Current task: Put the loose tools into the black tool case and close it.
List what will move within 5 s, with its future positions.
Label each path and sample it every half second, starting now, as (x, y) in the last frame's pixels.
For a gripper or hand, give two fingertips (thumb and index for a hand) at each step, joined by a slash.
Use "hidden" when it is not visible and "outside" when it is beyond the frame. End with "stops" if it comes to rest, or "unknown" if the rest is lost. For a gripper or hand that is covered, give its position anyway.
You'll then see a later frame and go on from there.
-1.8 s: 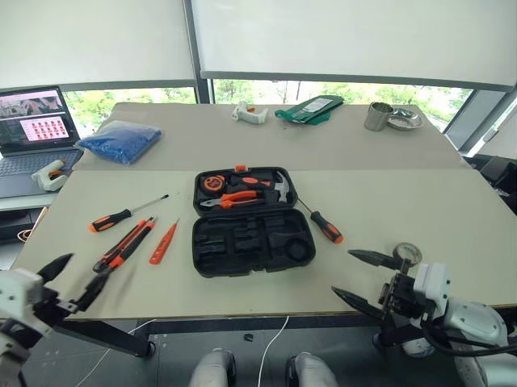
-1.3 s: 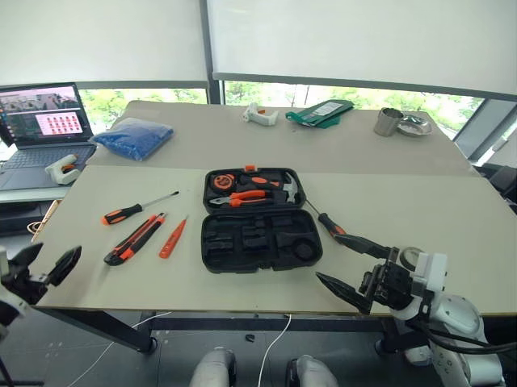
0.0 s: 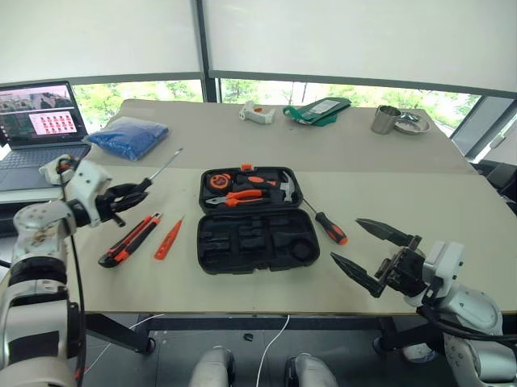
black and orange screwdriver: (143, 185) (215, 200) (244, 220) (240, 222) (240, 221) (241, 221) (243, 222) (242, 222) (240, 222) (239, 223) (236, 223)
left gripper: (142, 186)/(149, 193) (210, 198)/(212, 206) (239, 217)/(239, 223) (237, 218)/(238, 225) (243, 213)/(243, 220) (242, 214)/(242, 221) (240, 217)/(241, 222) (211, 208)/(219, 227) (184, 203)/(199, 236) (192, 219)/(205, 254) (195, 225)/(207, 261)
right gripper: (355, 219)/(330, 252) (355, 214)/(333, 249) (355, 213)/(335, 249) (355, 215)/(335, 250) (353, 218)/(333, 253) (352, 221)/(332, 255) (354, 219)/(333, 249) (390, 243)/(362, 264) (410, 257)/(378, 270) (349, 215)/(327, 229) (341, 219)/(332, 228)

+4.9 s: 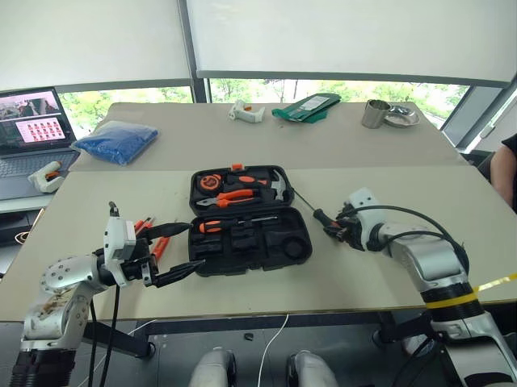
black and orange screwdriver: (322, 218) (306, 219) (276, 223) (258, 225) (258, 227) (258, 227) (256, 227) (254, 227) (255, 227) stops
orange and black utility knife: (122, 248) (121, 247) (118, 248) (116, 249) (115, 249) (115, 249) (115, 249) (111, 251) (112, 250) (117, 248) (116, 248)
left gripper: (193, 225)/(206, 260) (184, 226)/(198, 260) (170, 227)/(187, 258) (161, 226)/(181, 256) (163, 225)/(184, 254) (164, 225)/(186, 254) (163, 226)/(185, 254) (150, 228)/(175, 254) (99, 250)/(131, 271) (37, 293)/(77, 299) (105, 262)/(143, 266)
right gripper: (334, 219)/(325, 229) (318, 219)/(312, 228) (289, 219)/(287, 228) (271, 210)/(270, 221) (263, 186)/(262, 196) (255, 222)/(254, 227) (251, 222)/(250, 227) (249, 218)/(249, 228) (274, 203)/(270, 233) (309, 206)/(298, 248) (310, 203)/(302, 242)

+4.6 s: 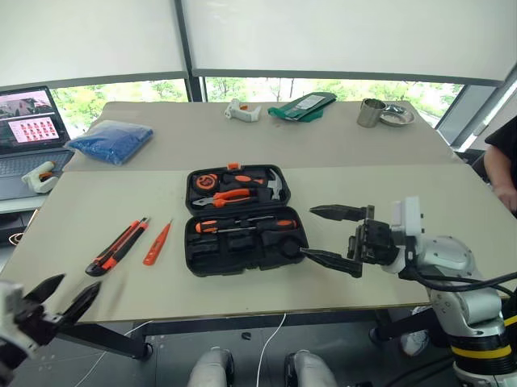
orange voltage tester pen: (158, 244) (156, 245) (172, 243) (199, 237) (221, 233) (219, 236) (218, 240) stops
left gripper: (65, 273)/(102, 281) (114, 259)/(153, 262) (154, 247)/(184, 250) (188, 237)/(200, 244) (215, 228)/(213, 239) (214, 231)/(212, 243) (214, 234)/(211, 247) (217, 231)/(214, 251) (221, 232)/(219, 243) (224, 233)/(222, 238) (208, 234)/(210, 242)
right gripper: (309, 210)/(300, 249) (310, 202)/(302, 240) (318, 201)/(310, 240) (331, 205)/(322, 244) (340, 209)/(330, 248) (337, 210)/(329, 249) (335, 211)/(327, 251) (331, 213)/(326, 253) (328, 215)/(322, 255) (324, 215)/(317, 254) (322, 213)/(313, 251)

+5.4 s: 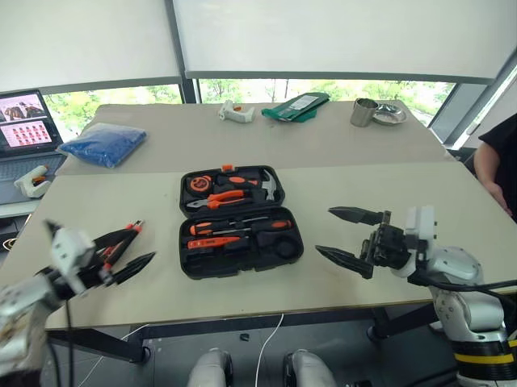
black and orange screwdriver: (225, 224) (231, 223) (225, 225) (227, 224) (231, 224) stops
orange voltage tester pen: (217, 242) (222, 240) (215, 244) (218, 242) (222, 241) stops
orange and black utility knife: (111, 251) (118, 247) (110, 252) (133, 247) (224, 237) (238, 252) (234, 256) stops
left gripper: (137, 231)/(156, 252) (25, 298)/(66, 302) (99, 236)/(129, 246) (134, 239)/(147, 248) (223, 230)/(228, 249) (233, 248)/(239, 263) (233, 248)/(239, 265) (237, 249)/(240, 263) (239, 252)/(238, 258) (242, 253)/(240, 259) (217, 210)/(225, 242)
right gripper: (328, 210)/(315, 247) (310, 222)/(296, 265) (304, 218)/(292, 264) (317, 217)/(306, 261) (350, 220)/(338, 261) (356, 227)/(344, 266) (356, 228)/(344, 267) (355, 228)/(342, 265) (353, 229)/(339, 264) (348, 234)/(335, 268) (435, 258)/(404, 280)
human hand on the left: (504, 202)/(511, 214) (507, 206)/(511, 218) (507, 192)/(514, 202) (510, 213)/(515, 222) outside outside outside outside (501, 201)/(495, 194) (507, 204)/(502, 202) (507, 202)/(503, 200)

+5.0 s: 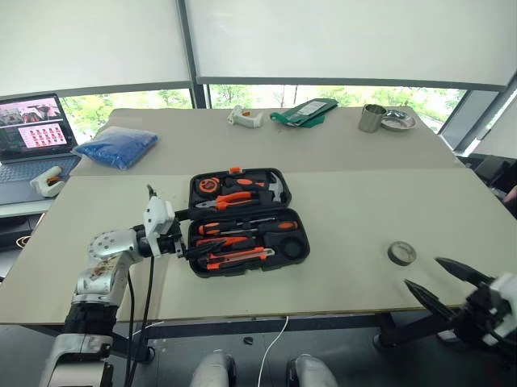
black and orange screwdriver: (233, 225) (227, 225) (231, 225) (232, 226) (230, 225) (229, 225) (227, 225) (225, 225) (227, 229) (241, 240) (241, 241)
black and orange screwdriver: (263, 229) (256, 227) (260, 229) (261, 229) (260, 228) (259, 228) (257, 228) (254, 228) (258, 234) (271, 249) (271, 249)
orange voltage tester pen: (225, 242) (219, 242) (222, 242) (222, 243) (221, 243) (220, 243) (218, 243) (216, 243) (217, 247) (227, 258) (227, 259)
orange and black utility knife: (235, 259) (230, 257) (233, 259) (234, 260) (234, 259) (232, 259) (230, 259) (228, 259) (229, 265) (238, 278) (238, 280)
roll of black tape: (402, 253) (393, 248) (401, 251) (404, 252) (318, 239) (292, 242) (288, 247) (285, 247) (288, 255) (300, 276) (301, 275)
black tool case: (246, 223) (240, 223) (243, 223) (244, 223) (243, 223) (242, 223) (240, 223) (237, 223) (240, 227) (253, 239) (253, 239)
left gripper: (217, 210)/(225, 242) (217, 225)/(221, 261) (220, 229)/(224, 267) (221, 231)/(225, 269) (218, 232)/(222, 272) (213, 235)/(218, 275) (184, 229)/(190, 253) (159, 215)/(165, 217) (185, 217)/(189, 220) (200, 224)/(203, 228) (162, 218)/(182, 230)
right gripper: (435, 258)/(404, 280) (427, 239)/(398, 265) (413, 236)/(391, 256) (406, 243)/(394, 257) (320, 235)/(312, 248) (291, 238)/(286, 253) (294, 224)/(292, 236) (297, 202)/(296, 205) (286, 209)/(285, 213) (303, 224)/(302, 228) (334, 212)/(318, 226)
human hand on the left: (507, 202)/(503, 200) (502, 191)/(497, 191) (506, 197)/(502, 197) (507, 197)/(503, 197) (507, 195)/(502, 196) (504, 193)/(498, 193) (504, 190)/(498, 191) (496, 188)/(489, 185) (492, 194)/(485, 187) (511, 210)/(505, 205) (508, 206)/(515, 216)

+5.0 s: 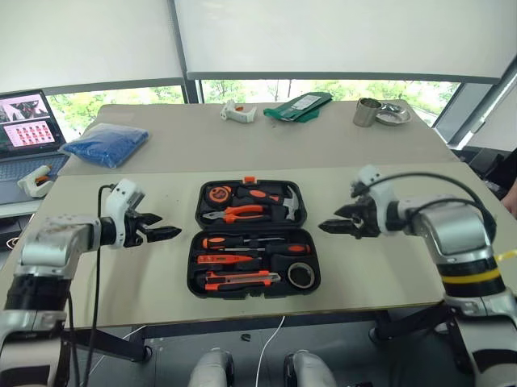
black tool case: (253, 239) (252, 240) (250, 238) (251, 230) (256, 234) (260, 258) (262, 257) (262, 248) (259, 229) stops
left gripper: (162, 218)/(182, 230) (188, 211)/(199, 218) (206, 208)/(207, 213) (200, 205)/(202, 211) (192, 213)/(194, 221) (191, 224)/(194, 239) (198, 213)/(200, 219) (210, 221)/(212, 226) (221, 210)/(223, 215) (254, 201)/(257, 205) (269, 223)/(271, 227)
right gripper: (334, 212)/(318, 226) (310, 208)/(299, 217) (293, 208)/(292, 213) (301, 201)/(300, 207) (318, 211)/(315, 219) (332, 253)/(329, 265) (326, 285)/(323, 291) (295, 274)/(294, 278) (311, 229)/(309, 233) (308, 234)/(307, 237) (295, 235)/(293, 238)

